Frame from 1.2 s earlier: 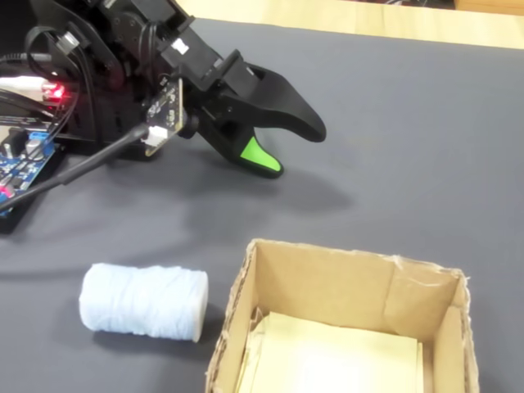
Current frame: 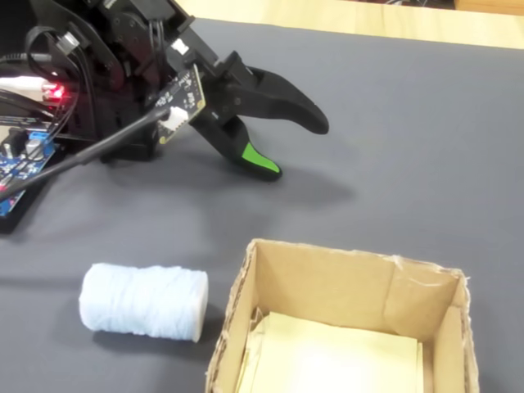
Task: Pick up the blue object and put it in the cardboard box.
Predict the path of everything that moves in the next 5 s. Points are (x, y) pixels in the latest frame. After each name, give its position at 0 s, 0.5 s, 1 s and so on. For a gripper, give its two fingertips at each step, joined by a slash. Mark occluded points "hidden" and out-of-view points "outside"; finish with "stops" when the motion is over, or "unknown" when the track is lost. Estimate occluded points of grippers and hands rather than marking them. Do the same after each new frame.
light blue thread spool: (144, 301) (144, 301) (144, 301) (144, 301) (144, 301) (141, 307) (141, 301) (198, 241) (314, 276) (358, 382) (325, 362)
black robot gripper: (325, 130)/(278, 174) (296, 158)/(263, 181) (258, 178)/(242, 181) (210, 229)/(204, 219) (163, 281)/(166, 258) (147, 318)/(153, 287) (145, 330)/(151, 300) (214, 251)/(208, 250) (321, 212)/(296, 234) (374, 201)/(341, 233) (405, 123)/(361, 168)

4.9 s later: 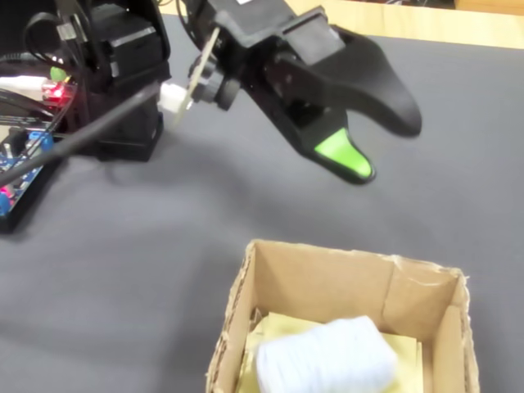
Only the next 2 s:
black robot gripper: (414, 132)/(370, 177) (368, 88)/(326, 133) (354, 96)/(312, 140) (340, 104)/(297, 147) (328, 111)/(286, 152)

